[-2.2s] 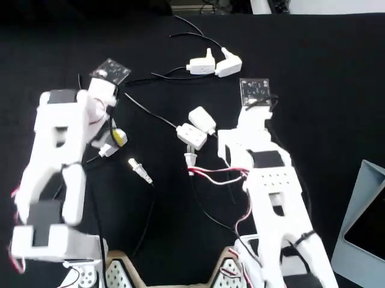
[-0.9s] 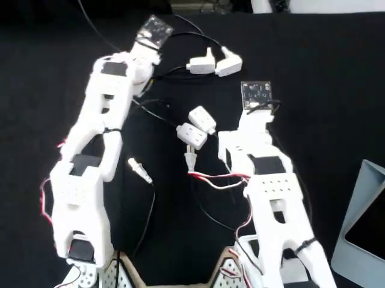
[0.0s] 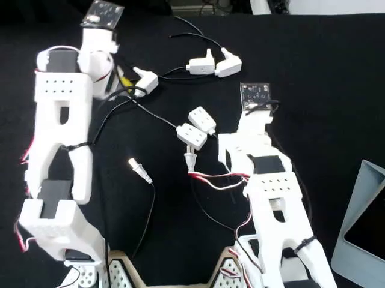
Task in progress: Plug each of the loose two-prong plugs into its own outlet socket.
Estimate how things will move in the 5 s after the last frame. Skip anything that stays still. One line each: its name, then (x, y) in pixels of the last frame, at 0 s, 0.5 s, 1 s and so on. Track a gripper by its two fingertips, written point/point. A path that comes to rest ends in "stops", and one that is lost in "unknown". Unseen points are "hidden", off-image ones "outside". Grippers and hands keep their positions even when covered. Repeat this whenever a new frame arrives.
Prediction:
left gripper: (109, 85)/(132, 90) (76, 116)/(99, 118) (55, 150)/(76, 150) (63, 172)/(83, 173) (66, 175)/(85, 176) stops
right gripper: (236, 148)/(248, 148) (190, 159)/(204, 154) (143, 167)/(156, 158) (136, 175)/(143, 168) (159, 151)/(167, 146) (208, 141)/(216, 139) (219, 149)/(226, 145) (215, 157)/(221, 151) (213, 166)/(219, 160) (220, 173)/(226, 167) (217, 167)/(223, 161)

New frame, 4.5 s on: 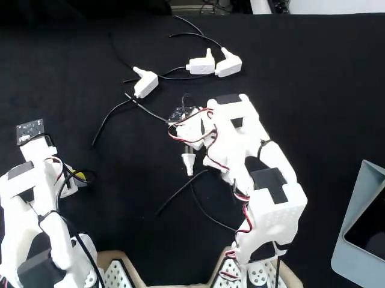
white two-prong plug: hidden hidden hidden hidden (226, 123) (242, 123) (268, 122) (284, 121) stops
white outlet socket: (192, 136) (192, 136) (192, 136) (192, 136) (192, 136) (192, 136) (193, 136) (194, 135) (196, 132) (191, 131) (158, 134)
white outlet socket: hidden hidden hidden hidden (202, 120) (202, 120) (202, 120) (203, 119) (204, 117) (206, 115) (205, 112)
left gripper: (67, 176)/(86, 178) (67, 176)/(86, 178) (67, 176)/(86, 178) (67, 176)/(86, 178) (76, 167)/(96, 170) (102, 151)/(119, 158) (140, 130)/(149, 144) (165, 118)/(170, 135) (172, 120)/(176, 133) (172, 124)/(175, 133) (139, 131)/(143, 140)
right gripper: (220, 173)/(226, 167) (217, 167)/(223, 161) (214, 161)/(220, 155) (211, 154)/(217, 149) (221, 134)/(229, 131) (239, 124)/(248, 125) (263, 120)/(272, 126) (277, 118)/(287, 127) stops

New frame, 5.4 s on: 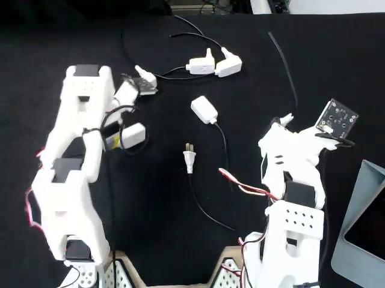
white two-prong plug: (283, 122) (283, 122) (283, 124) (283, 124) (232, 133) (182, 143) (171, 150) (161, 158) (146, 164) (148, 170) (144, 162)
white outlet socket: (131, 136) (128, 154) (126, 153) (135, 166) stops
left gripper: (113, 136)/(117, 146) (117, 163)/(123, 173) (112, 140)/(120, 148) (122, 142)/(132, 150) (110, 133)/(128, 138) (98, 124)/(123, 126) (106, 132)/(132, 135) (114, 139)/(141, 143) (107, 138)/(134, 142) (118, 142)/(144, 150) (86, 149)/(110, 147)
right gripper: (276, 119)/(286, 128) (276, 119)/(286, 128) (275, 121)/(286, 130) (275, 121)/(286, 130) (225, 133)/(236, 136) (175, 146)/(187, 142) (165, 153)/(176, 149) (155, 161)/(166, 155) (140, 171)/(150, 162) (143, 174)/(151, 164) (139, 165)/(149, 157)

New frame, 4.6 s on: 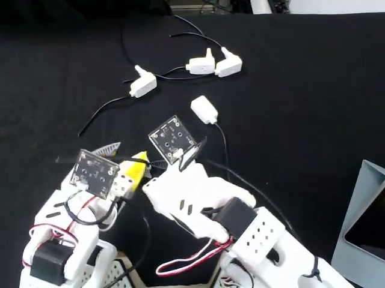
white two-prong plug: (148, 172) (143, 159) (144, 152) (148, 140) (154, 123) (160, 107) (160, 97) (156, 95) stops
white outlet socket: (135, 166) (135, 166) (135, 166) (138, 156) (144, 140) (150, 123) (161, 115) (158, 109) stops
left gripper: (120, 143)/(146, 151) (77, 151)/(101, 146) (60, 153)/(82, 144) stops
right gripper: (143, 175)/(151, 164) (138, 163)/(148, 155) (139, 155)/(149, 149) (144, 144)/(154, 138) (150, 127)/(160, 121) (155, 110)/(165, 105) (154, 104)/(170, 98) (183, 133)/(199, 126) (180, 156)/(194, 148) (176, 180)/(189, 169) (188, 177)/(201, 167)

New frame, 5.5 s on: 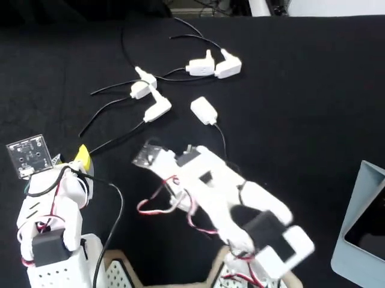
white two-prong plug: (189, 158) hidden hidden hidden hidden hidden hidden hidden (239, 106) (276, 107) (292, 108)
left gripper: (61, 154)/(84, 145) (58, 154)/(81, 145) (59, 154)/(82, 145) (59, 154)/(82, 145) (59, 154)/(82, 145) (59, 154)/(82, 145) (61, 153)/(84, 144) (66, 151)/(90, 144) (95, 145)/(122, 146) (143, 124)/(169, 133) (179, 111)/(202, 120)
right gripper: (185, 172)/(192, 166) (159, 136)/(166, 129) (168, 140)/(176, 133) (179, 150)/(186, 143) (184, 152)/(192, 145) (188, 156)/(195, 149) (193, 147)/(200, 141) (199, 114)/(208, 110) (233, 107)/(244, 107) (269, 107)/(280, 112) (284, 106)/(295, 113)

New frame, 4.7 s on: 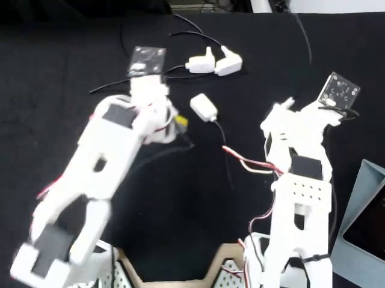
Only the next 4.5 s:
white two-prong plug: (285, 106) (296, 109) (304, 111) (304, 111) (303, 111) stops
left gripper: (164, 113)/(187, 122) (190, 110)/(212, 118) (212, 110)/(233, 116) (214, 122)/(228, 127) (203, 140)/(210, 144) (183, 150)/(190, 155) (167, 150)/(174, 155) (168, 144)/(183, 152) (183, 140)/(195, 148) (181, 139)/(189, 145)
right gripper: (277, 105)/(289, 112) (288, 107)/(299, 115) (296, 108)/(307, 117) (296, 108)/(307, 117) (295, 108)/(306, 117) stops

